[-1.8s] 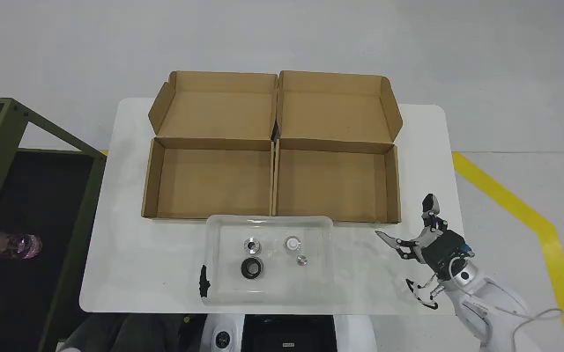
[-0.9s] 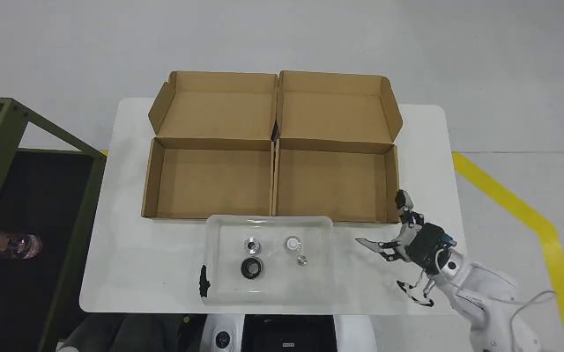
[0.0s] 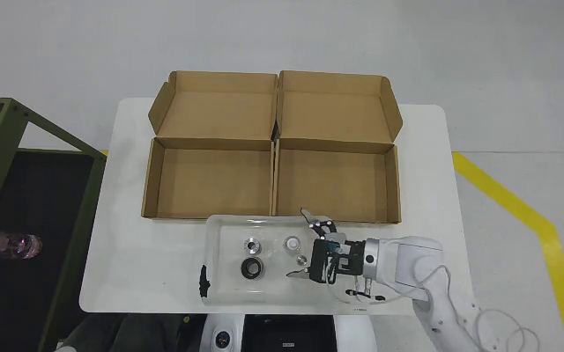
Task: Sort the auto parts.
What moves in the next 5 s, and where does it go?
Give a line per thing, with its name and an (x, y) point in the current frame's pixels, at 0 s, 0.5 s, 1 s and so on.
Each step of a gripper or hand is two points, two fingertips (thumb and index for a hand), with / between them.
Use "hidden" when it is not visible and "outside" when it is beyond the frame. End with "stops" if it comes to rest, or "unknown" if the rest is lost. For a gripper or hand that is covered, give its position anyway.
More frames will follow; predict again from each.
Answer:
small bottle with white cap: (293, 245) (293, 245) (293, 245) (292, 244) (284, 245) (274, 241) (280, 221) (291, 198) (299, 178) (301, 169) (300, 165)
robot's right gripper: (288, 278)/(298, 212) (280, 291)/(285, 226) (284, 283)/(290, 227) (286, 257)/(290, 232) (278, 255)/(281, 236) (268, 254)/(271, 233) (272, 235)/(276, 213) (285, 209)/(291, 186) (295, 186)/(302, 166) (294, 176)/(302, 159) (294, 171)/(301, 157)

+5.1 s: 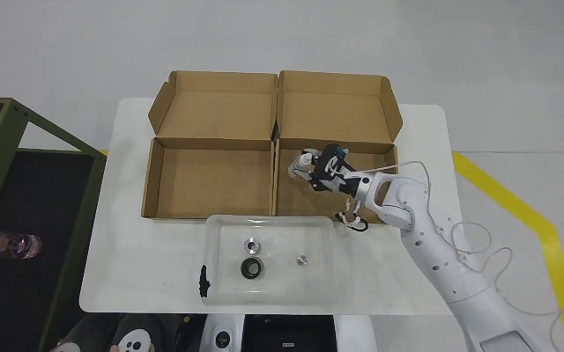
small vial with silver cap: (301, 260) (301, 260) (301, 260) (301, 260) (301, 260) hidden hidden (301, 260) (301, 260) (300, 260) (288, 252)
robot's right gripper: (293, 170)/(300, 156) (292, 166)/(300, 153) (291, 170)/(307, 141) (291, 197)/(310, 147) (291, 237)/(302, 187) (296, 267)/(301, 215) (296, 281)/(295, 237) (299, 280)/(296, 242) (298, 272)/(295, 243) (298, 263)/(296, 255) (284, 262)/(283, 254)

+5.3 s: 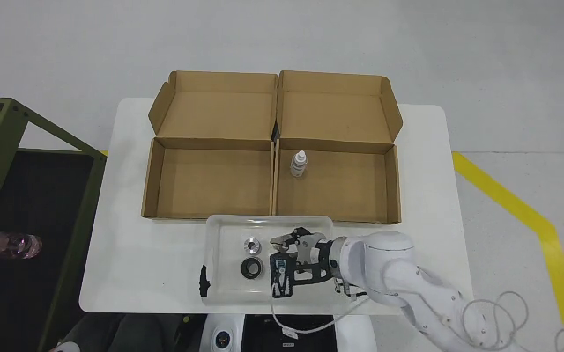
small vial with silver cap: (280, 246) (280, 224) (289, 201) (303, 183) (310, 177) hidden hidden hidden hidden (314, 181) (314, 181)
robot's right gripper: (276, 250)/(276, 242) (273, 229)/(274, 221) (283, 207)/(286, 199) (301, 185)/(304, 177) (307, 180)/(310, 173) (307, 180)/(309, 174) (310, 181)/(312, 174) (309, 187)/(312, 177) (308, 192)/(314, 167) (299, 205)/(306, 174) (269, 240)/(273, 207)

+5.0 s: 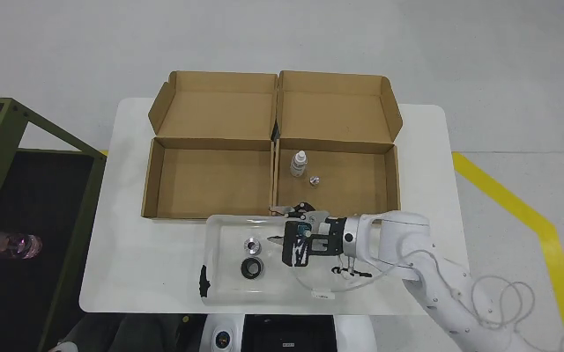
silver metal cylinder: (252, 246) (252, 246) (252, 246) (252, 246) (252, 246) hidden hidden (234, 251) (236, 241) (239, 228) (245, 213)
robot's right gripper: (269, 240)/(273, 207) (249, 268)/(248, 236) (253, 259)/(253, 230) (257, 261)/(256, 234) (253, 262)/(252, 235) (249, 260)/(248, 234) (244, 256)/(243, 240) (232, 260)/(232, 242) (228, 253)/(228, 233) (231, 239)/(233, 218) (237, 225)/(240, 204)

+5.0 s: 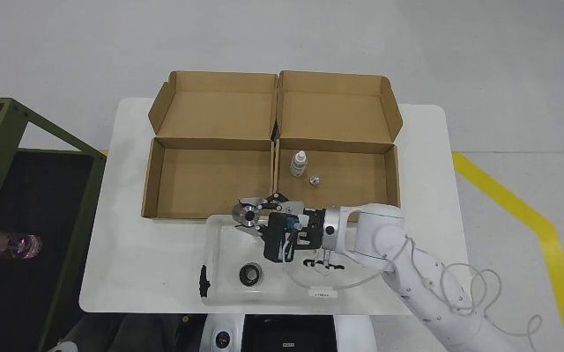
silver metal cylinder: (245, 213) (243, 201) (245, 180) hidden hidden hidden hidden hidden (250, 170) stops
human hand on the left: outside outside (86, 326)/(44, 338) (93, 313)/(55, 323) (100, 306)/(67, 314) (100, 304)/(69, 313) outside outside outside outside outside
robot's right gripper: (237, 225)/(240, 204) (236, 210)/(239, 192) (237, 189)/(239, 172) (238, 180)/(240, 165) (242, 179)/(245, 165) (244, 179)/(247, 163) (233, 183)/(236, 157) (216, 204)/(219, 172) (219, 257)/(218, 217) (231, 289)/(226, 249) (241, 297)/(236, 257)

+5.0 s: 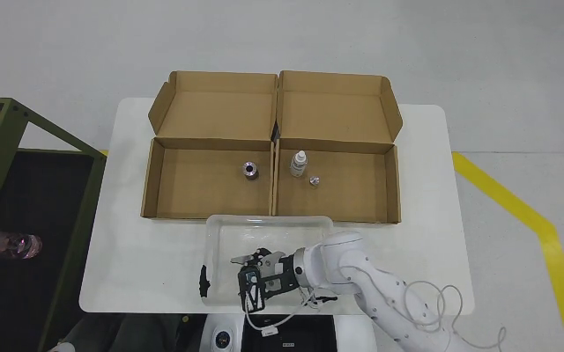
black bearing ring: (250, 275) (250, 275) (250, 275) (243, 272) (234, 267) (232, 253) (239, 231) (244, 206) (243, 197) (239, 192) (237, 187)
robot's right gripper: (241, 297)/(236, 257) (246, 292)/(241, 255) (247, 295)/(242, 257) (238, 292)/(234, 265) (232, 282)/(229, 254) (228, 270)/(226, 239) (234, 248)/(234, 217) (239, 222)/(241, 192) (235, 205)/(238, 176) stops

